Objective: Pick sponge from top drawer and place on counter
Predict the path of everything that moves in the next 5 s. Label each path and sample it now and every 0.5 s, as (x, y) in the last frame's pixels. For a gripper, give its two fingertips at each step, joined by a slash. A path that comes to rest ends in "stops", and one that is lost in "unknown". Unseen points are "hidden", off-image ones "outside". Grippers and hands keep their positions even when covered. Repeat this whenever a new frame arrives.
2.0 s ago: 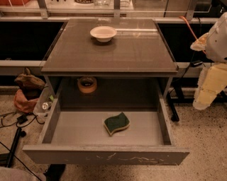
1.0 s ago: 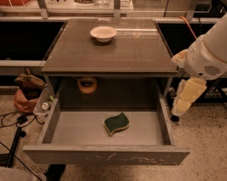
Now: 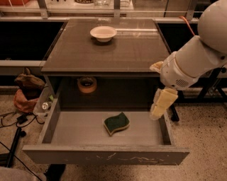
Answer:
robot gripper: (154, 118)/(150, 68) (133, 119)/(132, 74) (116, 119)/(117, 79) (116, 121)/(118, 81) (116, 130)/(121, 91) (113, 136)/(118, 98) (110, 138)/(114, 101) (107, 136)/(110, 100) (109, 139)/(111, 103) (111, 141)/(113, 105) (113, 142)/(115, 107)

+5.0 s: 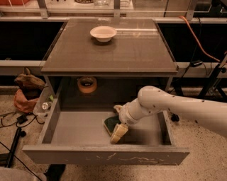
green and yellow sponge: (117, 124) (116, 125) (115, 126) (116, 120) (120, 101) (121, 89) (121, 87) (122, 69) (124, 62) (127, 60) (127, 58)
robot gripper: (113, 142)/(115, 107) (112, 139)/(114, 111) (111, 136)/(113, 115) (112, 128)/(114, 110) (117, 110)/(118, 91) (119, 98)/(120, 78) (118, 95)/(120, 76) (120, 78)/(121, 59) (121, 70)/(123, 52) (123, 67)/(125, 50) (123, 65)/(125, 49)

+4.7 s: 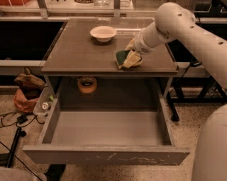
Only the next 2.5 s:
robot gripper: (124, 66)/(126, 49) (123, 65)/(125, 48) (123, 64)/(124, 48) (122, 64)/(124, 48) (122, 62)/(124, 45) (122, 66)/(128, 37)

